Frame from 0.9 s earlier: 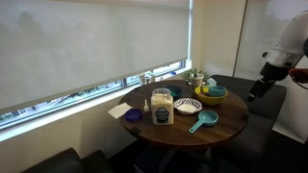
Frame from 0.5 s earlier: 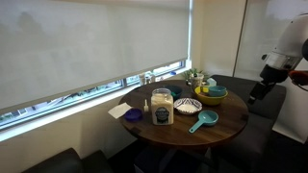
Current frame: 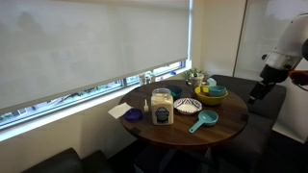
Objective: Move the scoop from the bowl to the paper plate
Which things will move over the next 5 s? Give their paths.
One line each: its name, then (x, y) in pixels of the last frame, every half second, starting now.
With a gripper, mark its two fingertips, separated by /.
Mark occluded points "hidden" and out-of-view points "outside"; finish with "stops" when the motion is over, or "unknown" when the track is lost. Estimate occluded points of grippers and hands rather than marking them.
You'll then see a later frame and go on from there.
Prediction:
teal measuring scoop: (216, 91) (216, 91) (216, 91) (216, 91) (216, 91) (216, 91) (214, 90) (211, 90) (211, 90) (211, 90) (208, 83)
gripper: (259, 99)/(250, 103) (256, 94)/(247, 97) (243, 73)/(232, 73) (234, 76)/(223, 75) (231, 86)/(219, 85) (228, 90)/(218, 88) (228, 93)/(219, 91) (224, 92)/(220, 91) (227, 89)/(215, 86) (219, 89)/(214, 88) (217, 85)/(216, 85)

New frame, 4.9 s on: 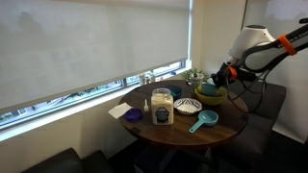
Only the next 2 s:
teal measuring scoop: (208, 89) (207, 70) (194, 75) (191, 84) (189, 94)
gripper: (216, 89)/(215, 89) (216, 69)/(215, 69) (202, 75)/(201, 75) (200, 92)/(199, 92) (197, 95)/(196, 95)

